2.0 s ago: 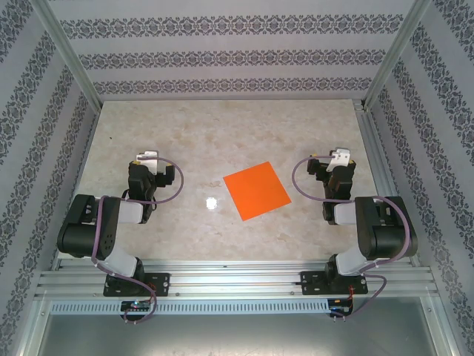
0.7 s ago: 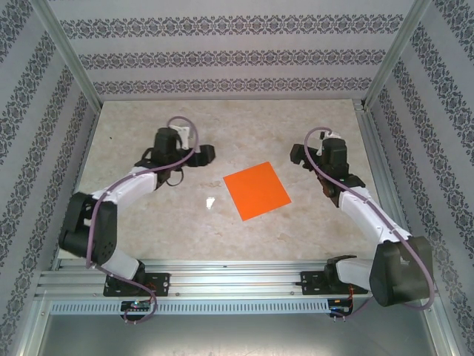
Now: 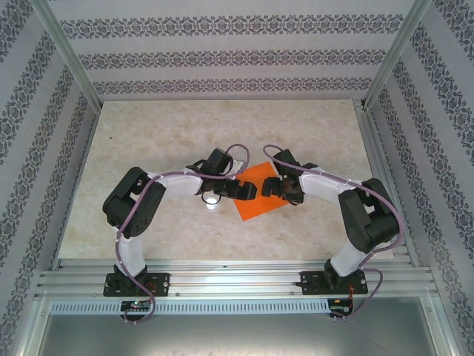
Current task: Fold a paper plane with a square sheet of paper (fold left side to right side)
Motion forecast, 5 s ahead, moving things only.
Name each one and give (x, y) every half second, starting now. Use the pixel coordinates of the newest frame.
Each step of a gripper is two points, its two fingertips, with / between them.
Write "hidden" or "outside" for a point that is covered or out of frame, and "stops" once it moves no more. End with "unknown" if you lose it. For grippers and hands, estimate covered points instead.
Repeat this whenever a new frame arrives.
orange square paper: (257, 191) (257, 190) (255, 188) (258, 179) (280, 154) (277, 126) (275, 122) (273, 124) (263, 154) (251, 190) (248, 196)
robot's left gripper: (239, 194)/(255, 196) (239, 194)/(255, 196) (238, 195)/(255, 196) (212, 160)/(228, 158) (221, 157)/(229, 147) (242, 147)/(241, 131) (258, 141)/(253, 125) (257, 131)/(254, 123) (254, 141)/(254, 141) (238, 182)/(238, 182) (233, 186)/(233, 186)
robot's right gripper: (268, 192)/(290, 197) (267, 193)/(286, 197) (260, 188)/(270, 192) (269, 177)/(272, 179) (281, 149)/(282, 152) (288, 116)/(286, 119) (289, 114)/(287, 116) (288, 120)/(286, 123) (295, 128)/(295, 137) (283, 171)/(295, 176) (232, 209)/(248, 202)

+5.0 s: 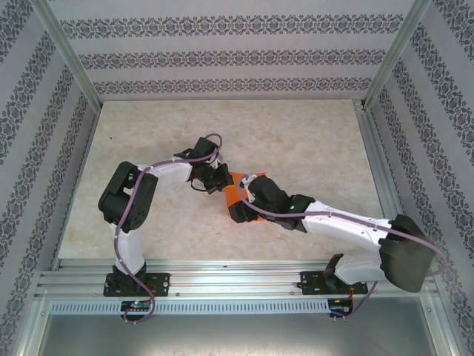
orange square paper: (248, 196) (248, 196) (252, 194) (253, 194) (255, 194) (256, 194) (256, 197) (256, 196) (256, 195) stops
robot's left gripper: (233, 186)/(233, 186) (232, 186)/(232, 186) (227, 189)/(233, 184) (203, 169)/(213, 162) (218, 192)/(223, 188) (226, 190)/(231, 186) (229, 192)/(234, 188) (229, 192)/(234, 188) (228, 192)/(235, 187) (236, 184)/(243, 180) (239, 192)/(247, 187)
robot's right gripper: (232, 209)/(248, 202) (220, 209)/(233, 201) (234, 201)/(236, 201) (241, 202)/(243, 201) (241, 202)/(243, 201) (239, 198)/(245, 197) (234, 192)/(242, 192) (235, 195)/(239, 195) (246, 193)/(246, 193) (257, 189)/(257, 189) (262, 187)/(262, 187)

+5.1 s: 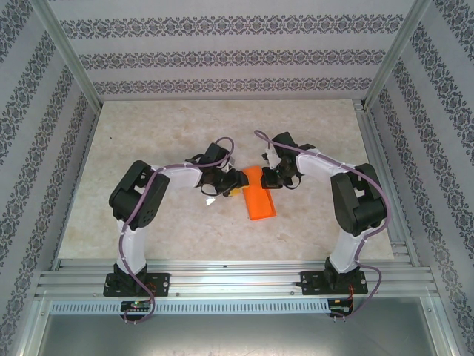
robot's left gripper: (240, 192)/(248, 187) (248, 184)/(255, 179) (251, 177)/(259, 174) (242, 183)/(255, 178) (245, 190)/(256, 186) (251, 191)/(259, 189) stops
robot's right gripper: (263, 187)/(263, 187) (267, 191)/(267, 191) (268, 187)/(268, 187) (269, 186)/(269, 186) (269, 187)/(269, 187) (269, 187)/(272, 187) (275, 180)/(281, 182) (276, 184)/(282, 186) stops

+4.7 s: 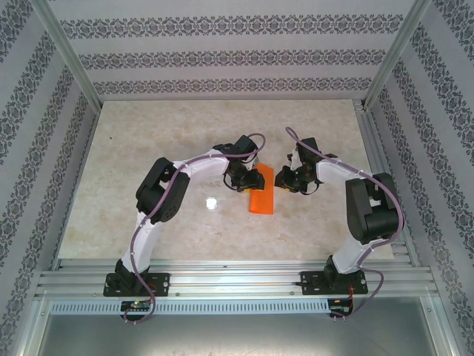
robot's left gripper: (252, 192)/(261, 190) (252, 192)/(261, 190) (252, 192)/(262, 190) (252, 192)/(262, 190) (252, 192)/(262, 190) (248, 184)/(259, 183) (260, 180)/(265, 179) (256, 188)/(261, 187) (251, 192)/(255, 191) stops
robot's right gripper: (276, 185)/(280, 187) (275, 187)/(279, 189) (274, 187)/(276, 188) (269, 191)/(269, 191) (269, 193)/(269, 193) (269, 193)/(269, 193) (269, 193)/(269, 193) (269, 193)/(269, 193) (269, 193)/(269, 193) (262, 181)/(262, 182) (255, 174)/(255, 174)

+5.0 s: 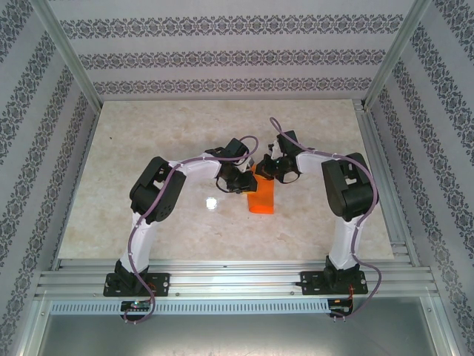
robot's left gripper: (252, 193)/(255, 192) (252, 193)/(256, 193) (252, 199)/(256, 199) (251, 203)/(256, 204) (251, 205)/(257, 206) (258, 228)/(263, 230) (253, 221)/(259, 223) (253, 199)/(256, 199) (251, 203)/(255, 204) stops
robot's right gripper: (255, 174)/(255, 174) (257, 175)/(257, 175) (255, 176)/(256, 176) (255, 179)/(256, 179) (256, 180)/(256, 180) (256, 178)/(256, 178) (256, 176)/(256, 176) (255, 174)/(256, 174) (257, 169)/(259, 170) (269, 183)/(273, 185) (268, 181)/(273, 184)

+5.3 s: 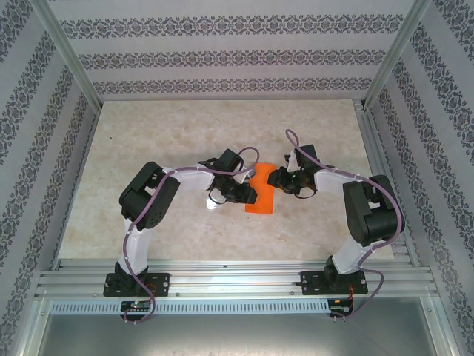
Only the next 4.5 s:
robot's left gripper: (251, 203)/(256, 203) (251, 203)/(256, 203) (252, 202)/(259, 202) (249, 193)/(257, 194) (250, 192)/(257, 193) (249, 194)/(256, 194) (249, 194)/(255, 194) (250, 195)/(256, 195) (250, 198)/(255, 198) (249, 199)/(254, 200)

